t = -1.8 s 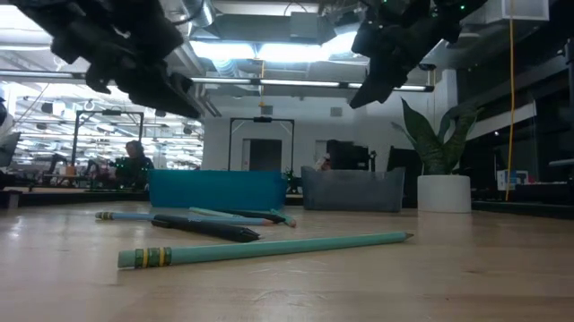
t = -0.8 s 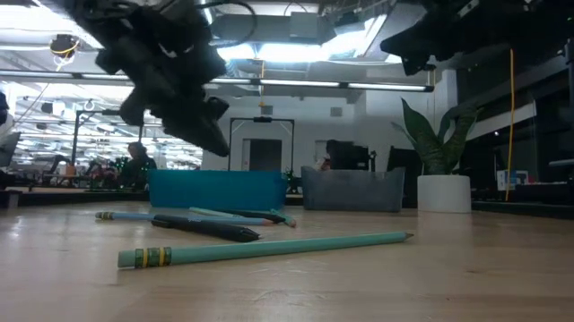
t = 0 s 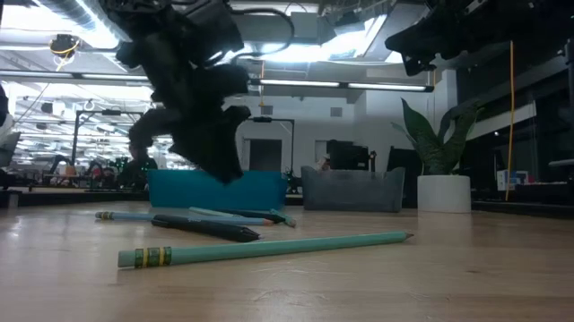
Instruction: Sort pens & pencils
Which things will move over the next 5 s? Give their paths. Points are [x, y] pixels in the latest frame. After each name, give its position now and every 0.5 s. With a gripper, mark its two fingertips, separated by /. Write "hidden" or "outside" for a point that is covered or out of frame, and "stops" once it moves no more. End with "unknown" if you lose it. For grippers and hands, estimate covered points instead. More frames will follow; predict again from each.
black pen: [251, 215] [251, 215] [251, 215] [250, 215] [247, 215] [249, 166] [261, 97] [274, 39] [279, 40] [284, 41] [292, 41]
green pencil: [283, 217] [283, 217] [283, 217] [288, 218] [305, 218] [314, 218] stops
green pencil: [221, 215] [221, 215] [219, 215] [212, 215] [200, 215] [185, 215] stops
robot's left gripper: [239, 179]/[230, 183] [236, 203]/[226, 208] [244, 221]/[233, 225] [234, 226]/[225, 228] [231, 227]/[229, 227] [238, 172]/[237, 172] [267, 82]/[266, 82] [270, 46]/[270, 46] [268, 39]/[268, 38] [278, 48]/[278, 47] [295, 48]/[295, 47]
robot's right gripper: [387, 48]/[387, 48] [390, 45]/[390, 46] [391, 49]/[391, 49] [393, 48]/[393, 49] [400, 42]/[400, 43] [402, 52]/[402, 52] [403, 53]/[403, 54] [403, 54]/[403, 54] [387, 35]/[386, 35] [348, 44]/[348, 45] [343, 30]/[341, 33]

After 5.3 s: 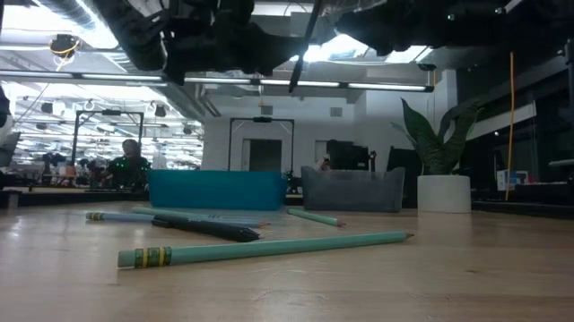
black pen: [306, 42] [319, 48] [319, 47] [319, 47] [319, 51] [319, 53] [329, 62] [338, 71] [348, 86] [359, 106] [369, 122]
robot's left gripper: [307, 46]/[307, 46] [319, 50]/[319, 50] [319, 50]/[319, 49] [319, 50]/[319, 50] [319, 56]/[319, 55] [320, 58]/[319, 56] [318, 62]/[316, 58] [282, 75]/[279, 72] [256, 95]/[252, 92] [252, 100]/[247, 98] [252, 100]/[247, 98]
robot's right gripper: [339, 25]/[336, 30] [329, 37]/[328, 41] [331, 28]/[329, 33] [324, 28]/[322, 32] [320, 29]/[319, 33] [319, 36]/[319, 37] [318, 45]/[318, 45] [331, 47]/[331, 48] [342, 72]/[342, 73] [349, 87]/[350, 87] [357, 107]/[358, 108]

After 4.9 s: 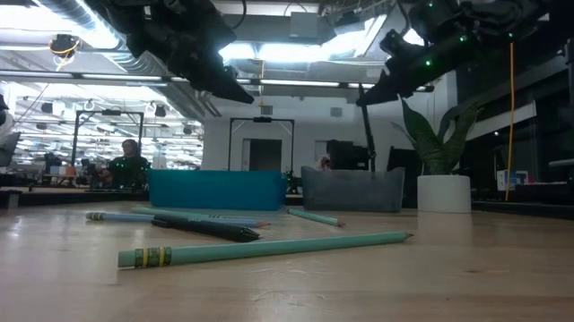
black pen: [368, 123] [365, 134] [359, 148] [354, 157] [349, 168] [346, 184] [346, 192] hidden hidden hidden hidden
robot's left gripper: [252, 100]/[247, 98] [252, 100]/[248, 97] [252, 100]/[247, 97] [252, 100]/[247, 97] [252, 100]/[247, 97] [252, 101]/[247, 98] [252, 101]/[247, 98] [255, 95]/[251, 91] [257, 61]/[252, 58] [213, 33]/[206, 28] [217, 38]/[209, 31]
robot's right gripper: [356, 106]/[357, 106] [349, 123]/[349, 123] [340, 147]/[340, 147] [343, 156]/[342, 156] [335, 176]/[334, 176] [333, 183]/[332, 183] [332, 183]/[332, 183] [329, 179]/[329, 180] [325, 106]/[324, 108] [353, 51]/[351, 52] [376, 31]/[374, 33]

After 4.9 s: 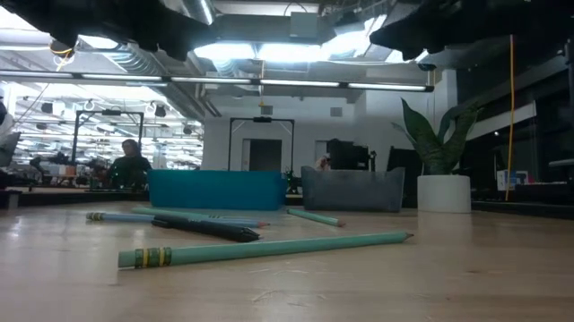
black pen: [205, 228] [205, 228] [205, 228] [205, 228] [205, 228] [205, 228] [205, 228] [205, 228] [205, 228] [209, 227] [208, 177]
blue pencil: [177, 220] [177, 220] [177, 220] [177, 220] [177, 220] [177, 220] [177, 220] [177, 220] [177, 220] [177, 220] [188, 218]
robot's left gripper: [216, 37]/[209, 30] [217, 55]/[207, 48] [229, 104]/[216, 100] [211, 164]/[193, 164] [202, 186]/[184, 188] [190, 188]/[166, 192] [188, 220]/[164, 227] [191, 226]/[166, 233] [180, 246]/[164, 250] [177, 247]/[173, 248] [196, 177]/[194, 177]
robot's right gripper: [373, 39]/[371, 41] [391, 26]/[388, 28] [384, 50]/[382, 53] [383, 57]/[380, 60] [383, 58]/[381, 61] [384, 60]/[381, 63] [384, 60]/[381, 63] [384, 61]/[381, 64] [385, 64]/[382, 66] [385, 64]/[382, 67] [387, 70]/[384, 73]

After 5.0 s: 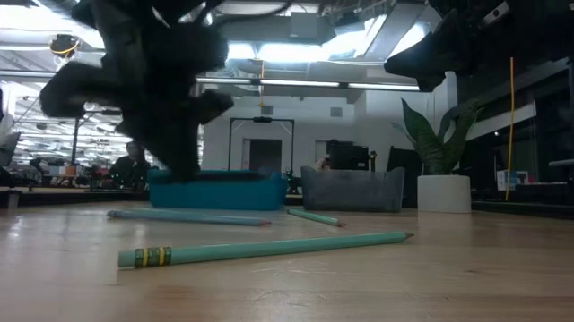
black pen: [208, 177] [255, 100] [295, 50] [295, 35] [288, 28] [299, 32] [314, 38] [324, 41] [335, 44] [339, 46] [339, 47]
robot's left gripper: [196, 177]/[194, 177] [244, 108]/[243, 108] [289, 57]/[288, 57] [291, 48]/[291, 47] [284, 41]/[283, 41] [292, 44]/[292, 44] [315, 53]/[315, 53] [334, 59]/[334, 58] stops
robot's right gripper: [387, 70]/[384, 73] [388, 73]/[385, 76] [390, 80]/[387, 83] [389, 79]/[387, 81] [357, 62]/[356, 64] [340, 51]/[340, 53] [339, 49]/[340, 54] [339, 48]/[340, 54] [339, 43]/[340, 49] [339, 40]/[340, 47] [326, 45]/[327, 49]

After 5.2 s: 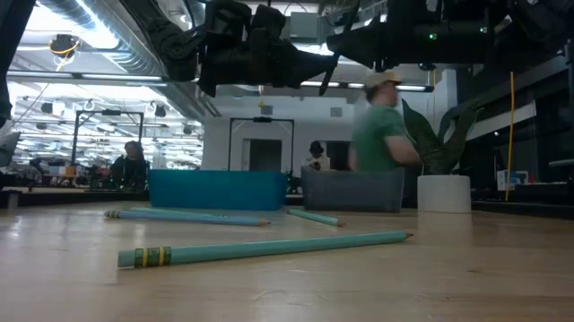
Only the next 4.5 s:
black pen: [339, 47] [339, 49] [338, 51] [348, 51] [355, 59] [358, 72] [362, 85] [355, 116] [354, 147] [358, 161]
robot's left gripper: [335, 61]/[335, 61] [334, 64]/[333, 64] [338, 67]/[336, 64] [308, 72]/[306, 68] [277, 61]/[272, 57] [243, 71]/[238, 68] [240, 73]/[234, 71] [240, 77]/[233, 74] [238, 85]/[232, 82] [238, 89]/[233, 86]
robot's right gripper: [326, 46]/[327, 49] [327, 49]/[327, 49] [327, 51]/[327, 52] [339, 49]/[339, 50] [348, 52]/[348, 53] [355, 69]/[356, 69] [353, 86]/[353, 87] [343, 124]/[343, 124] [341, 156]/[341, 156] [356, 175]/[356, 175]

